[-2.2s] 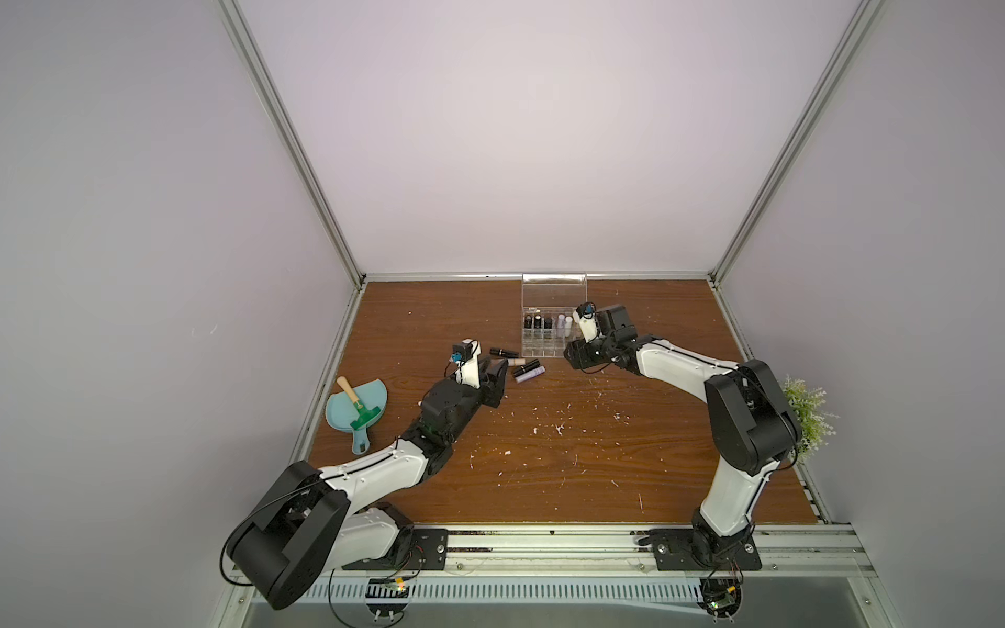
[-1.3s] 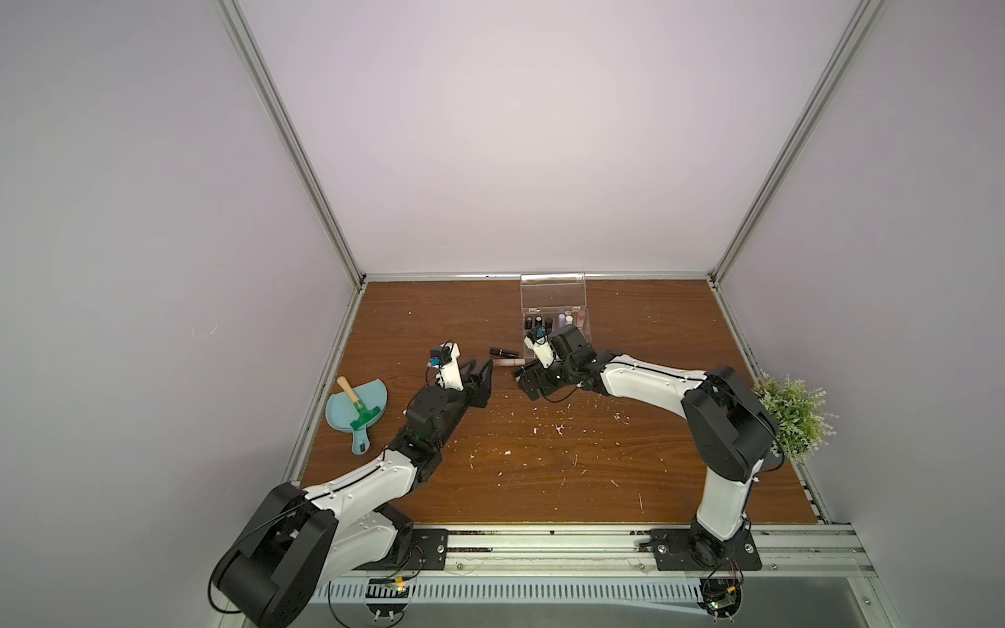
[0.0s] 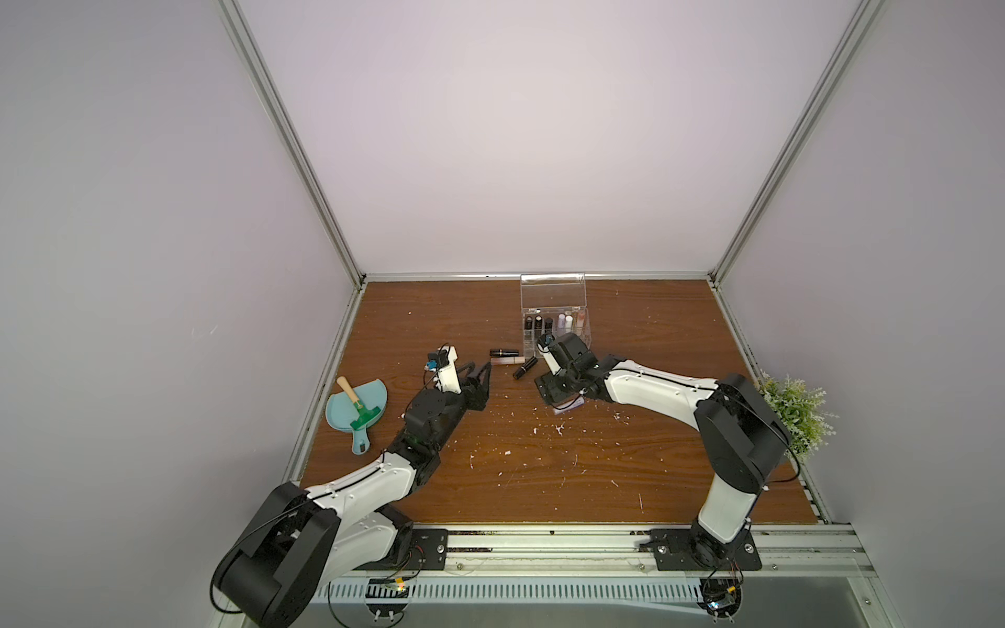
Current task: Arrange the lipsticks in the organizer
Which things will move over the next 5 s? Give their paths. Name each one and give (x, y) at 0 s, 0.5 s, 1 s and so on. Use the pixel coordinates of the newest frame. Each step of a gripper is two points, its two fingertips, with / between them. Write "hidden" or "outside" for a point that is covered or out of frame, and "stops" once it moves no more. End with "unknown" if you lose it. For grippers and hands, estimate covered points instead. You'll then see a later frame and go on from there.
lavender lipstick: (568, 405) hidden hidden hidden hidden hidden (564, 433) (554, 394) (547, 388) stops
robot's left gripper: (475, 364)/(489, 364) (476, 365)/(490, 365) (476, 363)/(490, 364) (476, 363)/(490, 364) (476, 363)/(490, 364) (476, 363)/(490, 364) (477, 364)/(491, 364) (511, 367)/(529, 376) (532, 377)/(537, 381) (537, 379)/(539, 382) (540, 381)/(541, 384)
robot's right gripper: (538, 388)/(564, 375) (562, 437)/(584, 425) (568, 476)/(590, 466) (569, 465)/(595, 456) (560, 447)/(584, 439) (565, 454)/(577, 447) (570, 451)/(575, 449) (553, 406)/(558, 403) (549, 405)/(553, 402) stops

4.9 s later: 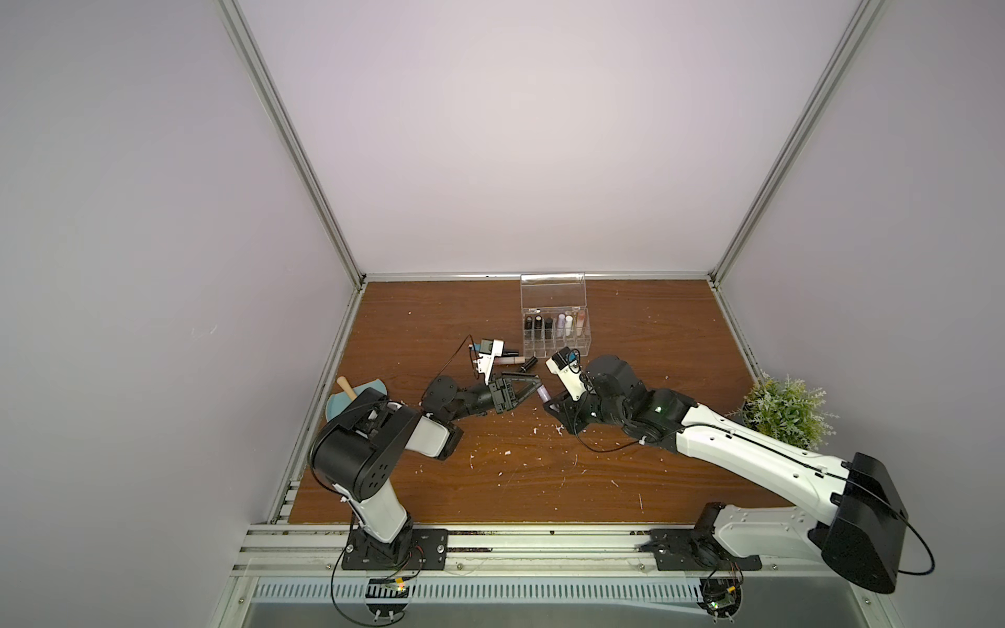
lavender lipstick: (543, 392) (542, 391) (544, 352) hidden hidden hidden hidden hidden (528, 331) hidden hidden
robot's left gripper: (539, 381)/(541, 384) (540, 380)/(541, 382) (546, 336)/(549, 338) (529, 323)/(534, 324) (529, 313)/(534, 315) (530, 318)/(535, 320) (529, 315)/(534, 316) (525, 316)/(537, 320) (514, 304)/(531, 309) (483, 342)/(499, 345) (451, 351)/(466, 350)
robot's right gripper: (543, 406)/(548, 403) (542, 403)/(546, 400) (553, 378)/(578, 365) (591, 368)/(617, 360) (586, 368)/(611, 361) (582, 368)/(606, 361) (585, 371)/(608, 365) (589, 373)/(611, 366) (567, 385)/(591, 377) (530, 387)/(557, 377) (513, 375)/(539, 368)

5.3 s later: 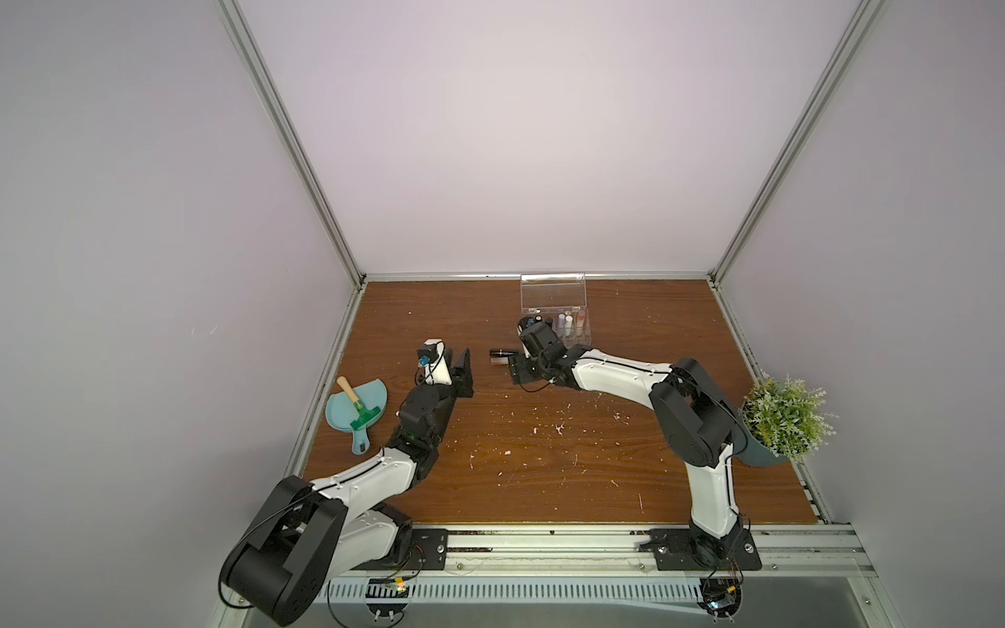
robot's left gripper: (453, 350)/(468, 350) (452, 351)/(467, 351) (451, 351)/(466, 350) (451, 350)/(466, 350) (451, 350)/(466, 350) (452, 350)/(467, 350) (453, 351)/(467, 351) (454, 351)/(468, 351) (465, 342)/(481, 343) (483, 336)/(497, 339) (510, 338)/(522, 345)
robot's right gripper: (510, 367)/(536, 362) (514, 366)/(536, 362) (514, 369)/(534, 365) (516, 370)/(532, 367) (525, 379)/(541, 375) (528, 375)/(544, 372) (535, 370)/(551, 367) (536, 373)/(548, 371) (540, 380)/(547, 379) (542, 371)/(549, 369) (537, 377)/(543, 375)

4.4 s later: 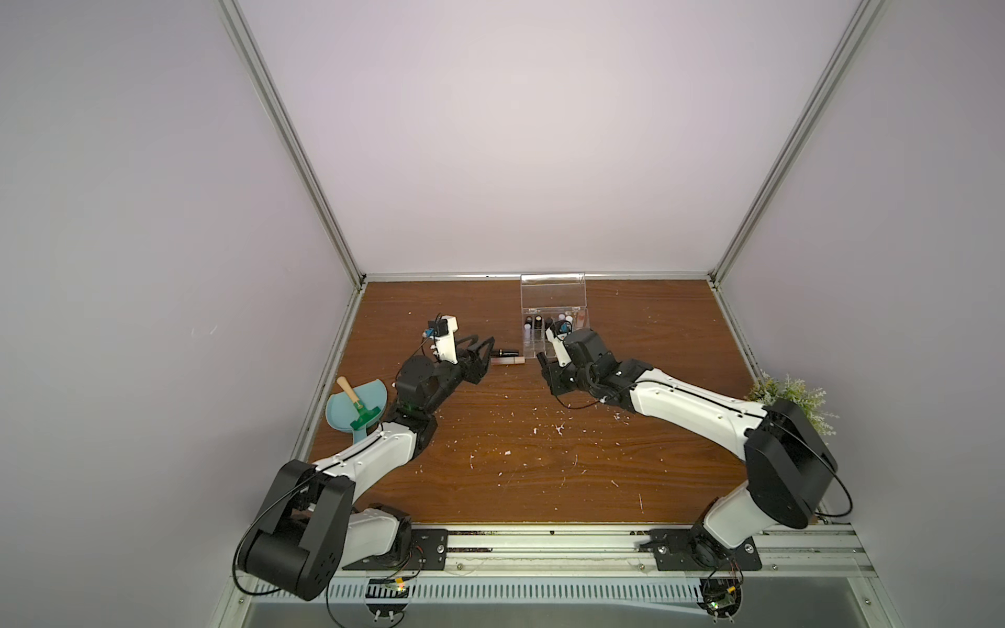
black lipstick: (543, 364) (537, 369) (538, 367) (542, 369) (542, 367) (544, 344) (535, 322) hidden hidden hidden hidden
robot's left gripper: (479, 337)/(494, 340) (507, 336)/(520, 344) (528, 346)/(533, 353) (537, 355)/(539, 358) (538, 355)/(539, 357) (539, 329)/(542, 331) (535, 306)/(540, 308) (535, 309)/(541, 312) (538, 313)/(543, 316) stops
robot's right gripper: (542, 372)/(549, 371) (538, 378)/(544, 376) (536, 372)/(542, 370) (538, 370)/(543, 367) (536, 372)/(544, 367) (579, 358)/(607, 348) (591, 359)/(621, 352) stops

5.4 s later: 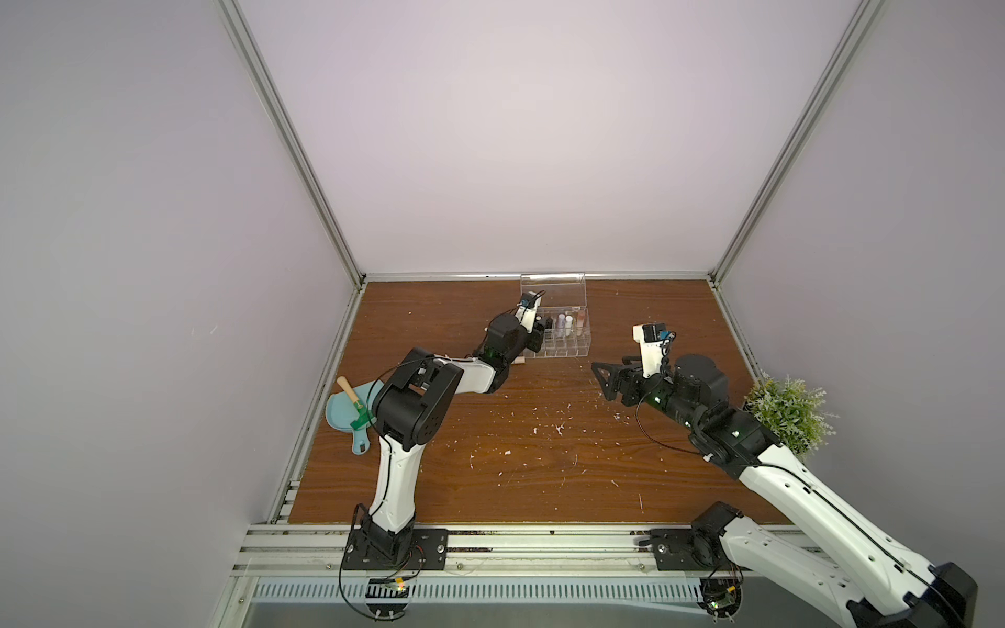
robot's left gripper: (537, 313)/(549, 318) (533, 314)/(545, 318) (504, 289)/(519, 294) (457, 321)/(472, 322) (450, 337)/(465, 337) (450, 343)/(465, 343) (460, 344)/(476, 345) (486, 345)/(506, 351) (496, 353)/(512, 359) stops
robot's right gripper: (593, 366)/(622, 359) (591, 368)/(619, 361) (563, 376)/(588, 370) (511, 355)/(532, 349) (497, 350)/(518, 345) (508, 336)/(529, 331) (515, 340)/(537, 334) (549, 346)/(575, 337) (571, 351)/(597, 343) stops

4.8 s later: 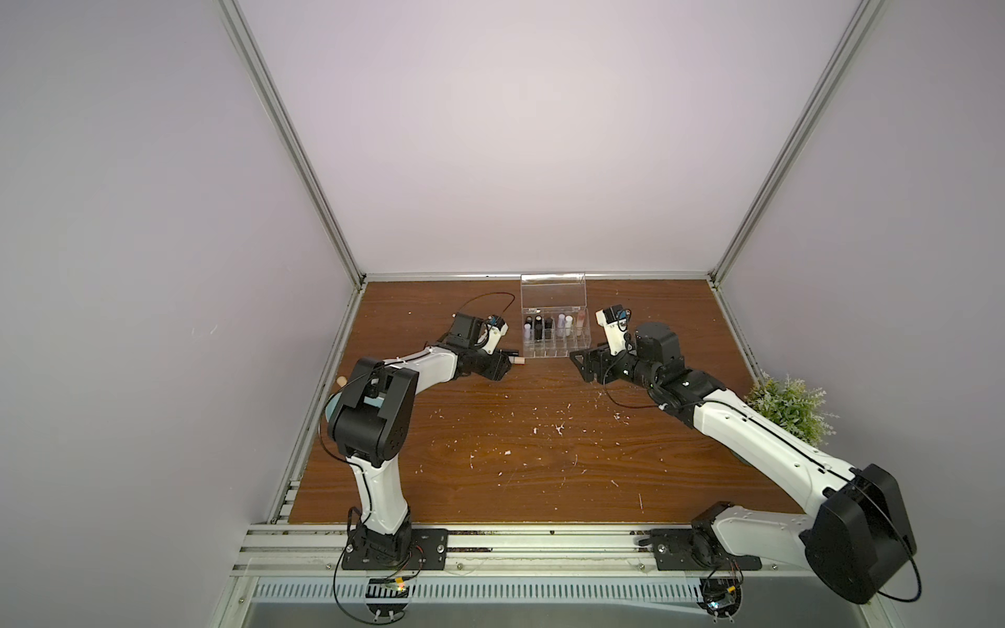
pink lipstick: (509, 361) (509, 361) (509, 361) (509, 361) (509, 361) (512, 361) (512, 361) (522, 352) (534, 347) stops
robot's left gripper: (494, 359)/(511, 365) (496, 346)/(512, 353) (500, 345)/(515, 351) (504, 349)/(519, 356) (504, 353)/(518, 360) (503, 360)/(517, 367) (509, 367)/(515, 370) (506, 360)/(511, 362) (533, 355)/(536, 358) (540, 354)/(542, 358) (541, 355)/(542, 359)
robot's right gripper: (571, 354)/(597, 347) (570, 356)/(596, 348) (570, 356)/(596, 348) (570, 361)/(595, 353) (570, 361)/(595, 353) (570, 362)/(595, 354) (571, 364)/(596, 356) (570, 365)/(595, 357) (556, 342)/(579, 331) (550, 339)/(564, 331) (549, 336)/(555, 331)

